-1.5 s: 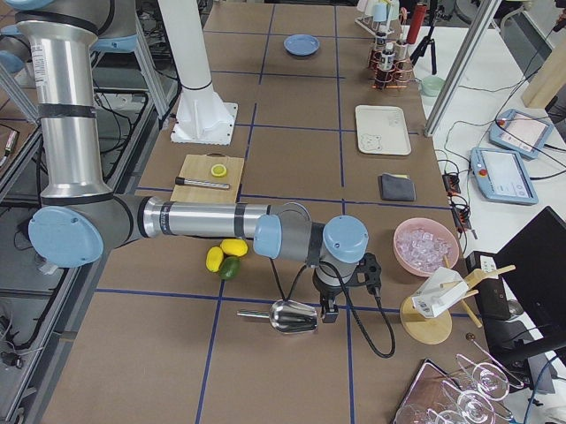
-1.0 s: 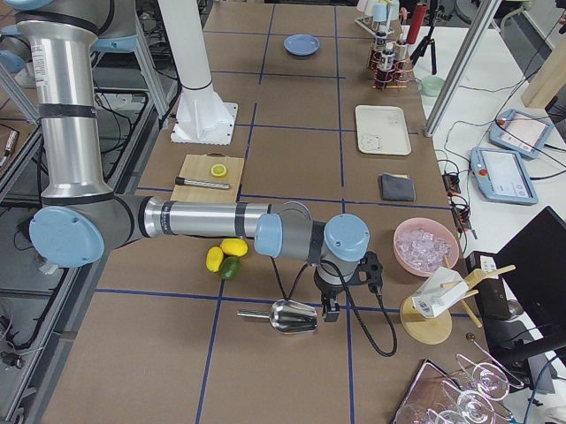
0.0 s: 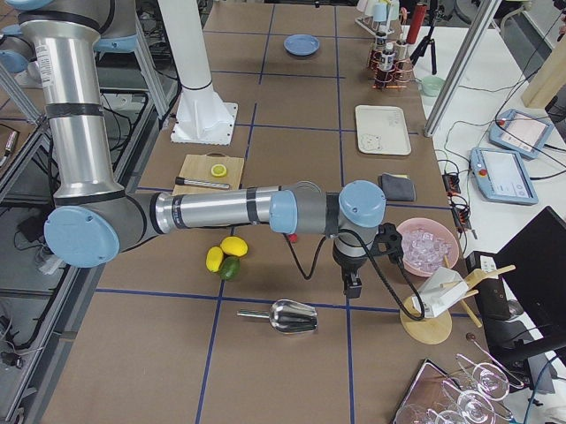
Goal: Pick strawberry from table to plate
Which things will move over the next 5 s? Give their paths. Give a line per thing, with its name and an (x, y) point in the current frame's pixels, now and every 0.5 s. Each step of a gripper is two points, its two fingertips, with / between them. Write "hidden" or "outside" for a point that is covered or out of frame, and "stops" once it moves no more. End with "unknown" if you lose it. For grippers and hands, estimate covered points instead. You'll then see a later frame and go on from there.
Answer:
blue plate: (302, 45) (302, 45) (302, 45) (302, 45) (302, 45) (303, 46) (313, 50) (328, 56) (335, 68) (313, 102) (305, 114)
robot's left gripper: (315, 4)/(314, 11) (307, 23)/(308, 28) (302, 31)/(303, 36) (301, 34)/(302, 38) (300, 36)/(301, 40) (300, 39)/(300, 40) (303, 34)/(303, 35) (325, 23)/(326, 24) (325, 57)/(325, 57) (299, 97)/(300, 97) (287, 111)/(288, 111)
robot's right gripper: (343, 257)/(349, 289) (345, 249)/(350, 281) (346, 248)/(351, 280) (346, 247)/(351, 279) (347, 245)/(352, 277) (347, 243)/(352, 275) (346, 237)/(351, 269) (346, 233)/(349, 265) (342, 208)/(343, 237) (335, 183)/(334, 209) (327, 171)/(326, 195)

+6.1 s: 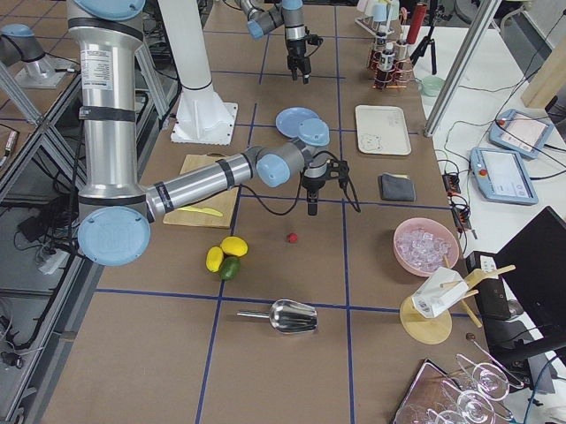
red strawberry: (292, 238) (292, 238) hidden hidden hidden hidden hidden hidden hidden (297, 123) (297, 123)
robot's left gripper: (295, 80)/(305, 84) (296, 79)/(306, 82) (296, 79)/(306, 82) (296, 79)/(306, 82) (296, 79)/(306, 82) (299, 76)/(309, 80) (312, 64)/(320, 69) (323, 50)/(327, 59) (327, 35)/(328, 45) (328, 28)/(329, 39) (328, 28)/(328, 39)
robot's right gripper: (311, 196)/(311, 218) (300, 219)/(301, 241) (294, 222)/(295, 243) (292, 226)/(293, 244) (293, 231)/(294, 238) (301, 201)/(302, 208) (311, 143)/(311, 149) (305, 117)/(304, 123) (298, 114)/(298, 119) (297, 120)/(297, 125) (297, 122)/(296, 127)

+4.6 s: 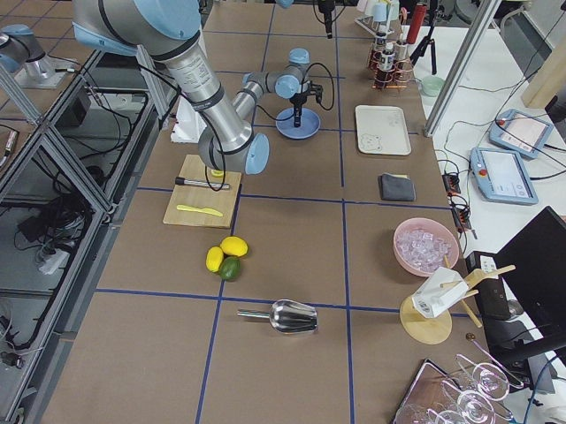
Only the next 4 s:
robot's left gripper: (328, 28)/(328, 39) (328, 28)/(328, 39) (328, 26)/(328, 37) (327, 5)/(324, 15) outside outside outside outside outside/(312, 0)
robot's right gripper: (297, 122)/(297, 126) (297, 120)/(296, 127) (303, 106)/(302, 119) (311, 109)/(313, 122) (319, 151)/(326, 170) (309, 221)/(317, 248) (308, 263)/(315, 294) (308, 268)/(315, 299) (307, 270)/(312, 302)

